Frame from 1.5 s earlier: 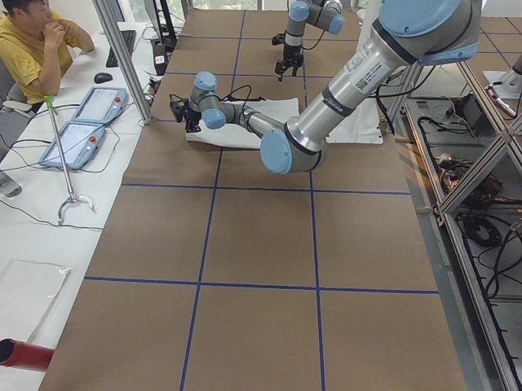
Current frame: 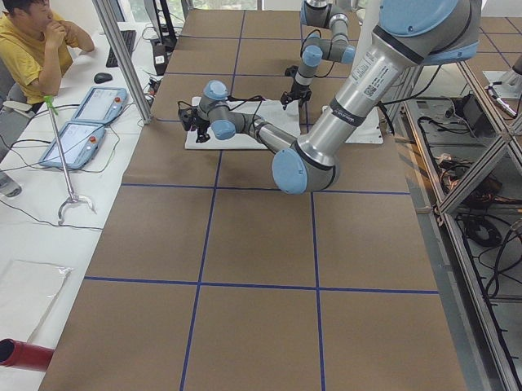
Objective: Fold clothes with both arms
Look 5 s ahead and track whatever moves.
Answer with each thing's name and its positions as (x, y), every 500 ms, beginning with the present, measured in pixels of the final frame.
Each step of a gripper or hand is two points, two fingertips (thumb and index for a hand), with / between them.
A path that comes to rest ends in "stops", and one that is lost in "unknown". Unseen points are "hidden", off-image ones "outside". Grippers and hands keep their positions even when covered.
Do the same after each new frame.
white shirt with black trim: (243, 124) (243, 124) (243, 124) (243, 124) (243, 124) (243, 124) (243, 124) (243, 124) (243, 124) (248, 123) (255, 121)
human hand on the left: (53, 23)/(62, 25) (53, 23)/(62, 25) (53, 22)/(62, 25) (53, 22)/(62, 24) (71, 36)/(79, 39) (88, 50)/(94, 53) (95, 60)/(102, 64) (103, 71)/(110, 74) stops
robot's left gripper: (198, 142)/(193, 132) (198, 142)/(193, 132) (198, 143)/(193, 132) (199, 142)/(195, 132) (224, 137)/(218, 126) (270, 136)/(262, 127) (292, 141)/(285, 134) (299, 146)/(291, 139) (300, 145)/(294, 140) (299, 137)/(299, 137) (309, 116)/(309, 116)
robot's right gripper: (284, 110)/(299, 108) (286, 111)/(300, 109) (290, 112)/(294, 111) (289, 109)/(290, 109) (288, 107)/(289, 107) (289, 106)/(290, 106) (290, 105)/(290, 105) (290, 105)/(291, 105) (290, 105)/(291, 105) (291, 104)/(292, 103) (306, 95)/(307, 95)

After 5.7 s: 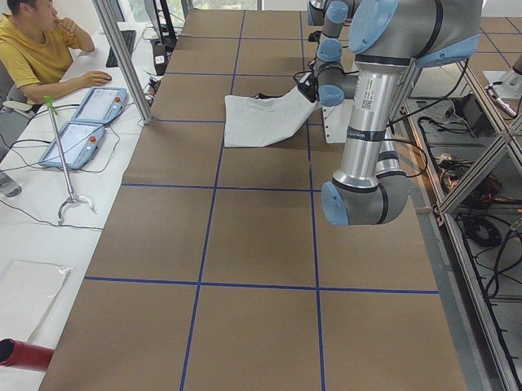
white shirt with black trim: (266, 118) (261, 120) (256, 121) (251, 122) (249, 122) stops
robot's left gripper: (320, 96)/(320, 96) (299, 98)/(298, 98) (265, 105)/(265, 105) (235, 121)/(235, 121) (214, 137)/(210, 131) (205, 143)/(198, 126) (199, 160)/(201, 142) (181, 199)/(192, 180) (169, 240)/(186, 218) (179, 260)/(196, 235) (184, 265)/(199, 239)
robot's right gripper: (311, 77)/(312, 77) (287, 74)/(288, 74) (261, 83)/(262, 83) (246, 92)/(247, 92) (217, 91)/(224, 89) (204, 78)/(217, 72) (210, 58)/(218, 51) (222, 30)/(226, 24) (238, 15)/(239, 9) (245, 12)/(245, 6) (249, 8)/(249, 2)

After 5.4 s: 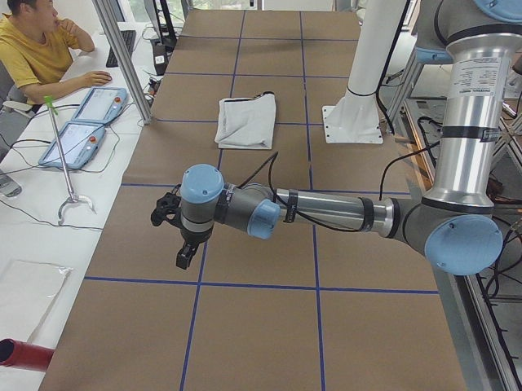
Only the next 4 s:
robot's left gripper: (186, 264)/(201, 238) (185, 262)/(201, 236) (185, 261)/(200, 235) (186, 265)/(201, 239) (189, 262)/(204, 236) (192, 258)/(206, 231) (192, 255)/(206, 229) (192, 256)/(206, 230) (187, 263)/(202, 237)

